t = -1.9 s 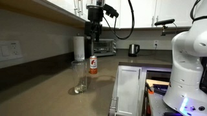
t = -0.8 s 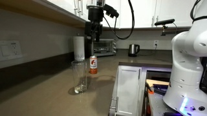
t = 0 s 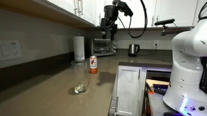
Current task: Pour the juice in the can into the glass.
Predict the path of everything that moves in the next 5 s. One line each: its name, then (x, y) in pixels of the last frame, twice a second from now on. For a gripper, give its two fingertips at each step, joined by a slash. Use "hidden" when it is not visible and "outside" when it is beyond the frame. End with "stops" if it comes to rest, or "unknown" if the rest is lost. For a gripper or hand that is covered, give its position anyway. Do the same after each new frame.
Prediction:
gripper: (112, 41)/(104, 40) (115, 40)/(107, 36) (112, 41)/(104, 34) (111, 41)/(103, 34) (109, 40)/(102, 32) (107, 39)/(101, 29) (103, 41)/(96, 32) (101, 46)/(94, 38) (99, 51)/(91, 44) (99, 51)/(90, 44) (101, 53)/(93, 48)

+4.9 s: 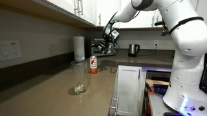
gripper: (100, 53)/(92, 47) (104, 53)/(95, 48) (101, 51)/(92, 48) (98, 52)/(89, 51) (98, 56)/(89, 54) (100, 56)/(90, 55) (98, 56)/(88, 55) (97, 56)/(87, 55) (98, 57)/(87, 56) (98, 58)/(87, 57) (97, 59)/(87, 58)

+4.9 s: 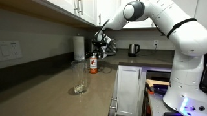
gripper: (97, 59)/(87, 57) (96, 59)/(86, 57) (96, 59)/(86, 58) (96, 60)/(87, 59) (96, 60)/(87, 59) (94, 61)/(88, 60) (94, 61)/(88, 60) (93, 62)/(87, 61) (92, 63)/(86, 62) (94, 63)/(87, 62) (95, 61)/(89, 60)

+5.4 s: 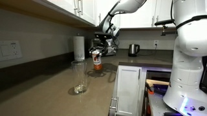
orange and white juice can: (97, 60) (96, 57) stops
gripper: (97, 58)/(90, 57) (96, 54)/(89, 53) stops

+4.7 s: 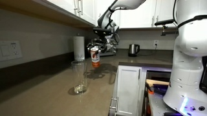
orange and white juice can: (95, 57) (95, 58) (93, 59) (92, 59) (91, 57) (89, 54) (88, 54) (89, 55) stops
gripper: (96, 55)/(89, 53) (96, 55)/(89, 54) (94, 56)/(87, 55) (92, 58)/(85, 57) (91, 55)/(83, 54) (90, 52)/(81, 51) (88, 52)/(80, 52) (89, 54)/(80, 54) stops

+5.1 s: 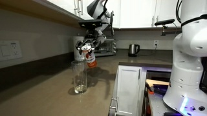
orange and white juice can: (90, 56) (90, 57) (90, 57) (90, 56) (91, 54) (91, 53) (91, 53) (92, 52) stops
gripper: (89, 55)/(80, 55) (89, 55)/(81, 55) (89, 56)/(81, 56) (90, 56)/(81, 57) (91, 54)/(82, 55) (91, 55)/(82, 56) (90, 55)/(81, 57) (91, 55)/(82, 58) stops

